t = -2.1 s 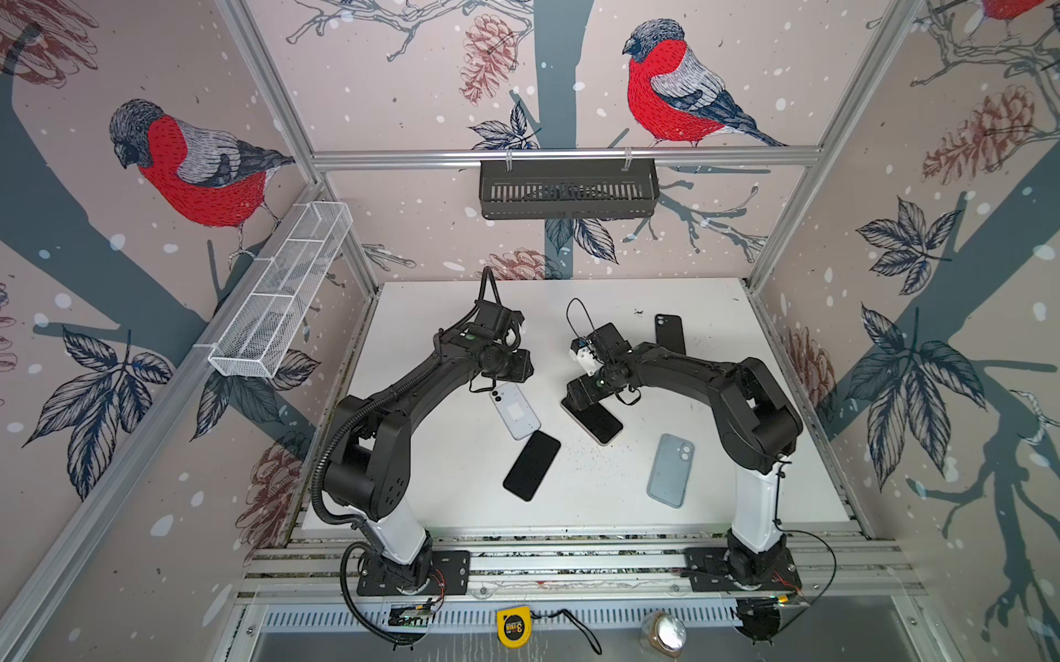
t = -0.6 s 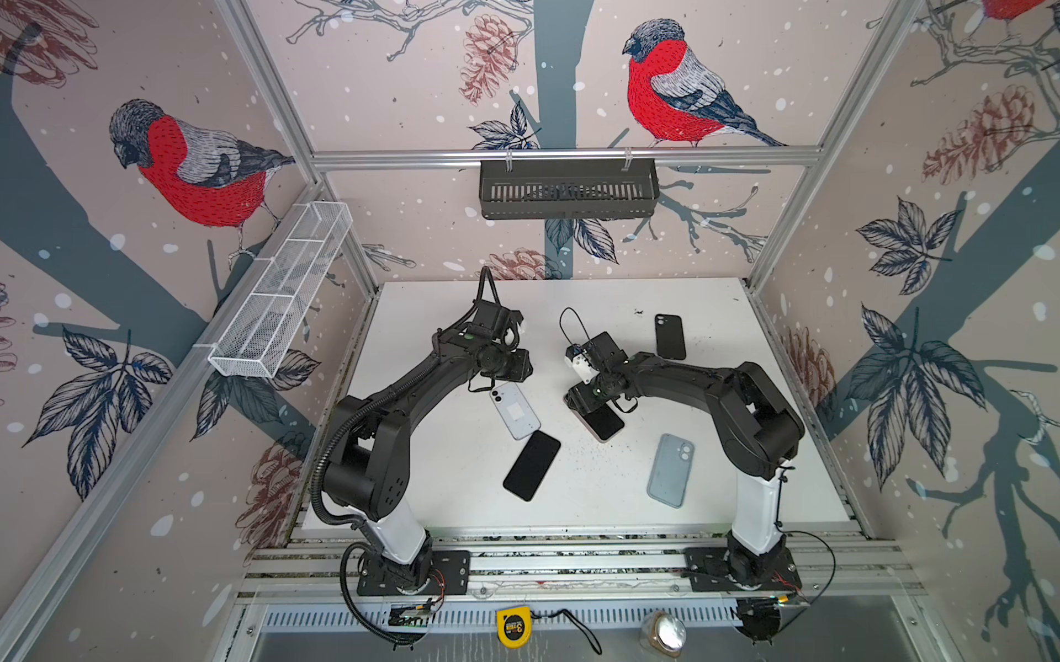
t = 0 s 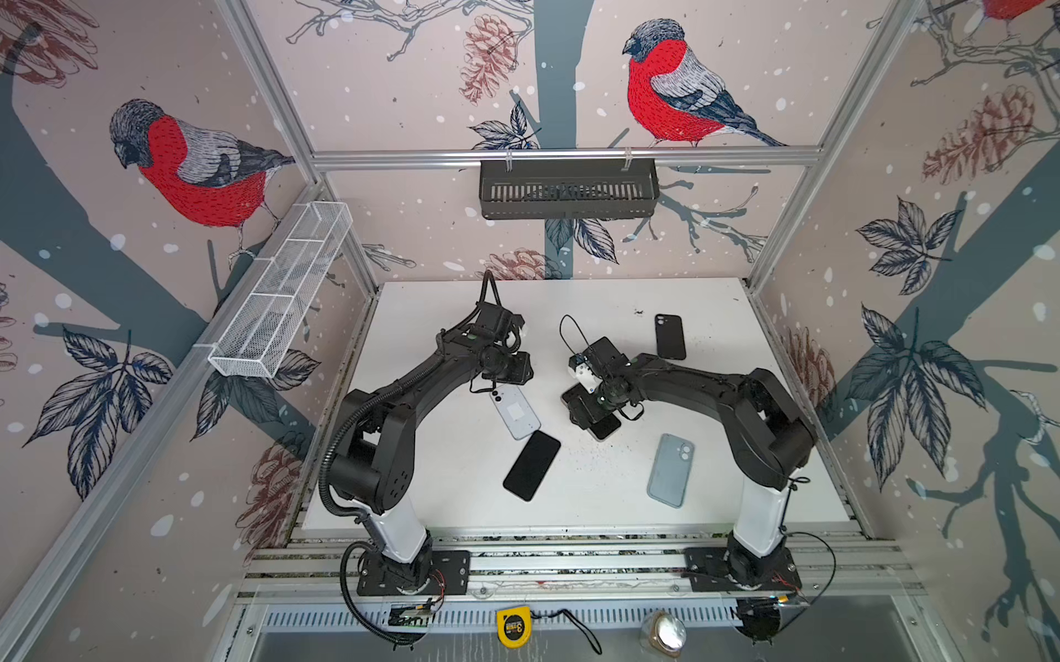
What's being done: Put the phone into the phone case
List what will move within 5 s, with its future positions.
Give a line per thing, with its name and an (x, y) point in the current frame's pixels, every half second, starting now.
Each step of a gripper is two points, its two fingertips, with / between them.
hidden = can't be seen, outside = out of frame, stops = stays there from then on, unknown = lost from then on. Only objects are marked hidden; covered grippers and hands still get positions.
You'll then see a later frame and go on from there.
robot's left gripper: (521, 374)/(532, 375) (551, 389)/(566, 392) (564, 392)/(578, 397) (558, 412)/(571, 416) (558, 395)/(572, 398) (565, 388)/(577, 392) (558, 434)/(570, 438) (557, 374)/(571, 376) (554, 401)/(568, 403) (551, 419)/(565, 422) (547, 412)/(560, 417)
robot's right gripper: (572, 419)/(601, 402) (616, 427)/(647, 425) (617, 436)/(644, 441) (609, 434)/(629, 444) (612, 421)/(630, 431) (607, 429)/(623, 438) (601, 426)/(611, 430) (607, 430)/(618, 434) (602, 423)/(612, 427) (608, 425)/(624, 428) (624, 424)/(636, 426)

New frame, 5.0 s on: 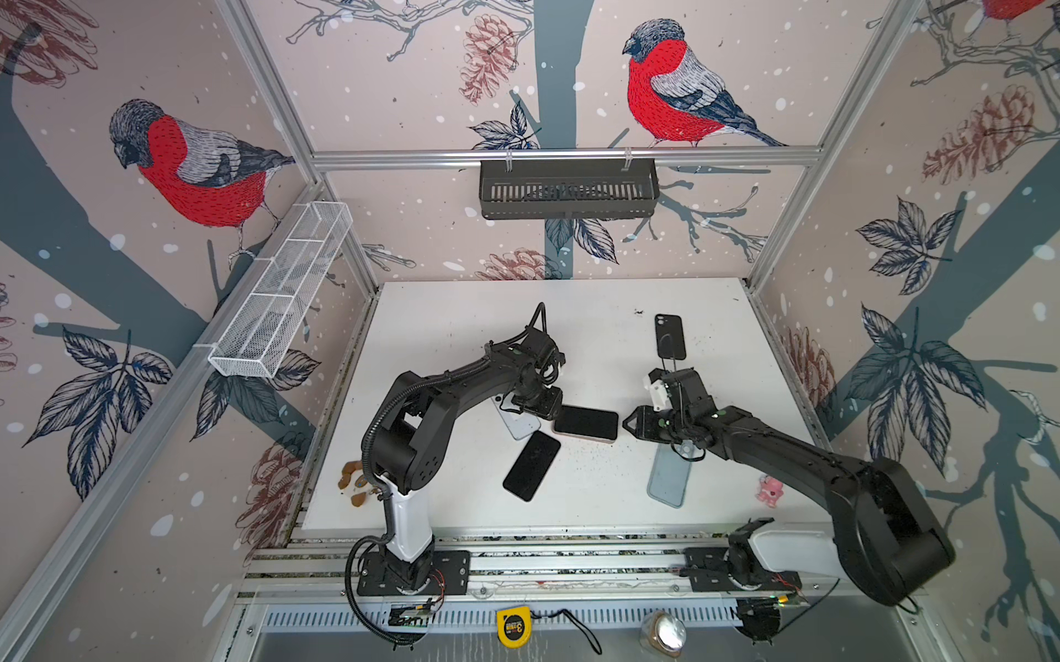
robot's right gripper: (624, 424)/(636, 426) (626, 432)/(635, 434) (621, 432)/(629, 434) (618, 426)/(625, 428) (619, 426)/(619, 426) (621, 434)/(626, 435) (615, 437)/(619, 438) (617, 441)/(619, 441) (620, 410)/(628, 412) (615, 418)/(622, 419) (616, 423)/(619, 423)

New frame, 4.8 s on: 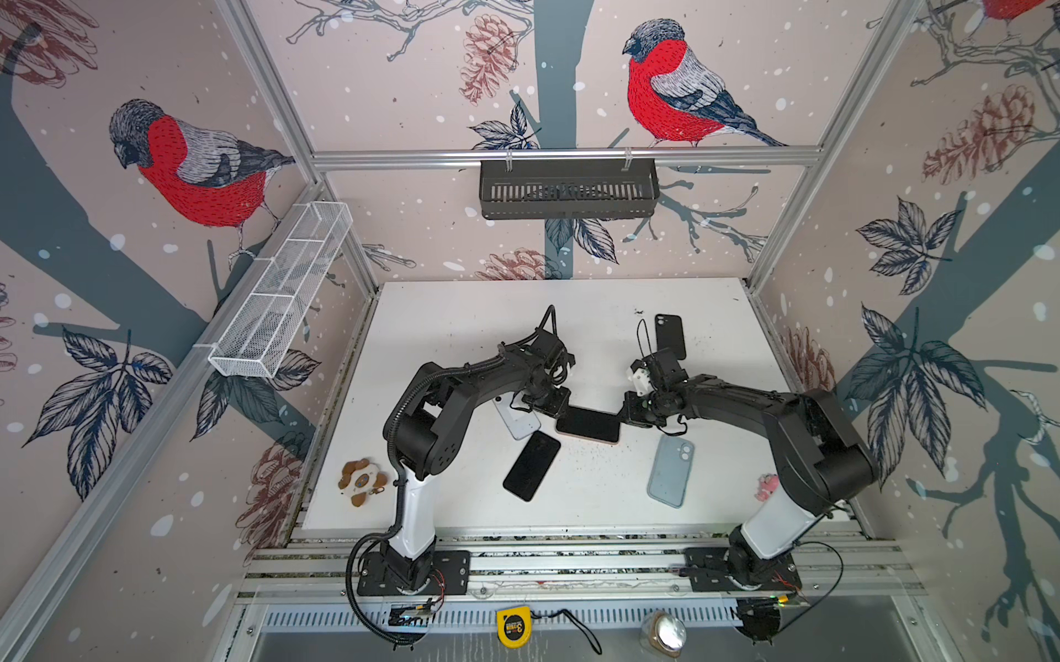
black phone with pink rim: (588, 424) (588, 424) (588, 424) (584, 427) (580, 428) (576, 429) (587, 421) (601, 367) (593, 348) stops
robot's left gripper: (556, 418)/(565, 422) (555, 416)/(562, 419) (517, 370)/(533, 376) (508, 360)/(525, 365) (508, 360)/(525, 365) (510, 361)/(527, 366) (510, 360)/(527, 366) (511, 360)/(528, 366) (509, 359)/(526, 364) stops
robot's right gripper: (616, 421)/(619, 422) (620, 414)/(623, 414) (585, 412)/(616, 397) (580, 426)/(607, 414) (584, 456)/(616, 438) (580, 456)/(613, 436) (577, 436)/(600, 424) (591, 371)/(617, 369) (574, 349)/(607, 350) (633, 397)/(662, 400) (678, 456)/(697, 465)

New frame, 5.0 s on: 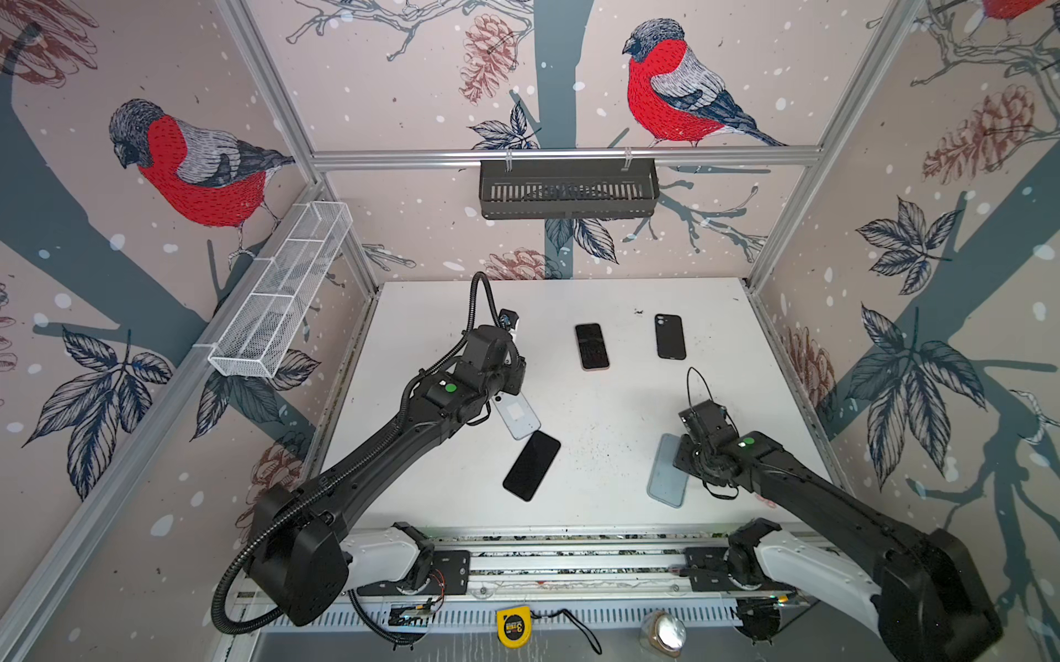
black phone: (532, 465) (532, 465) (532, 465) (532, 465) (532, 465) (532, 465) (542, 462) (566, 453) (591, 429) (598, 416) (596, 415)
light blue phone case: (671, 470) (644, 442) (603, 421) stops
robot's left gripper: (504, 355)/(520, 360) (505, 357)/(522, 362) (505, 356)/(521, 361) (504, 355)/(521, 360) (482, 347)/(501, 351) stops
robot's right gripper: (678, 456)/(697, 465) (659, 437)/(660, 437) (602, 403)/(602, 403) (593, 413)/(612, 401) (534, 443)/(573, 449) (513, 457)/(554, 466) (524, 460)/(558, 467) (547, 447)/(577, 449) (574, 428)/(599, 414) (582, 415)/(603, 398) (579, 421)/(595, 398)

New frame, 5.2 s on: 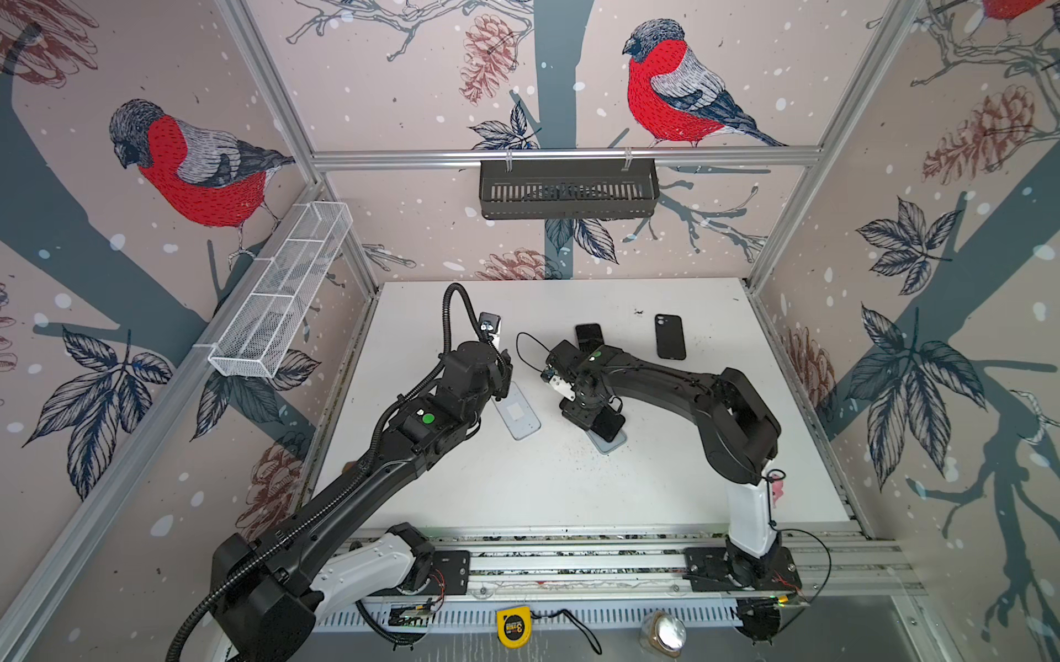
robot's left gripper: (486, 347)/(505, 351) (489, 349)/(507, 353) (518, 363)/(536, 371) (571, 385)/(585, 392) (574, 394)/(587, 401) (570, 395)/(584, 402) (566, 397)/(578, 403) (569, 396)/(579, 401) (568, 394)/(575, 397) (561, 389)/(568, 393) (561, 388)/(568, 392)
robot's right gripper: (579, 421)/(593, 398) (579, 421)/(598, 392) (619, 412)/(654, 400) (621, 420)/(637, 428) (618, 425)/(632, 436) (611, 416)/(625, 430) (605, 421)/(620, 438) (602, 421)/(618, 437) (607, 417)/(624, 434) (604, 417)/(616, 429) (604, 416)/(611, 423)

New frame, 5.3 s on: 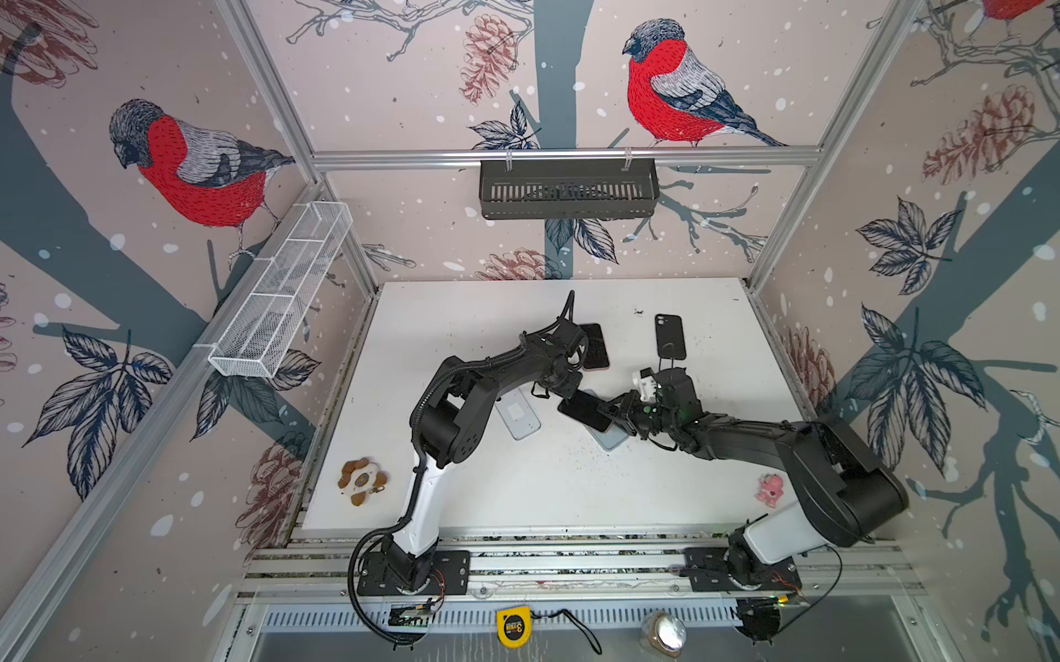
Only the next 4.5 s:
black phone: (590, 410) (591, 398) (618, 379) (626, 396) (623, 399) (628, 391) (649, 401) (656, 410) (649, 406) (642, 402)
robot's left gripper: (562, 389)/(569, 392) (549, 390)/(558, 393) (534, 353)/(561, 368) (568, 363)/(584, 385) (592, 386)/(597, 401) (588, 372)/(599, 389) (569, 380)/(579, 387) (572, 396)/(579, 401) (567, 402)/(571, 404) (567, 388)/(578, 393)
robot's right gripper: (599, 408)/(603, 414) (600, 402)/(601, 404) (633, 376)/(635, 376) (645, 404)/(647, 401) (639, 404)/(640, 401) (646, 393)/(647, 391) (662, 402)/(663, 403) (668, 411)/(669, 412) (662, 414)/(664, 415) (645, 412)/(646, 413)

